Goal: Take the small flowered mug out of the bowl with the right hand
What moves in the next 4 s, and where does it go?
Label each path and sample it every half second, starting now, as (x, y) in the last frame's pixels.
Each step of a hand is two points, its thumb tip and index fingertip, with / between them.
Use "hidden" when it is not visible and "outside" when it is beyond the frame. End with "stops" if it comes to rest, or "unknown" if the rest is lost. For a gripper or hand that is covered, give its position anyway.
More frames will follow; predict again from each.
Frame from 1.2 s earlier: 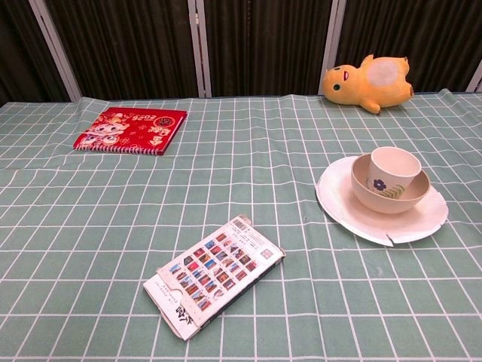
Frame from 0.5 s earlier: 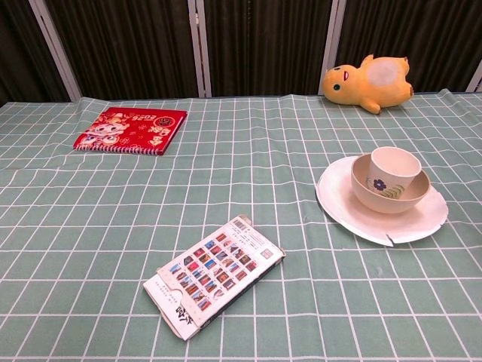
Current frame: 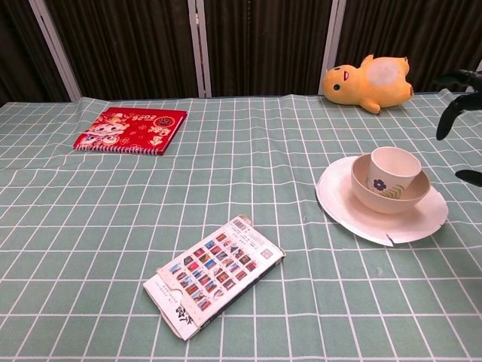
small white flowered mug: (392, 177) (392, 177) (392, 177) (390, 160) (402, 131) (460, 109) (477, 144) (471, 164) (471, 167)
right five-fingered robot hand: (456, 174)/(439, 139) (426, 185)/(418, 162) (410, 184)/(407, 171) (404, 165)/(403, 155) (417, 133)/(417, 121) (474, 102)/(475, 90) outside outside outside

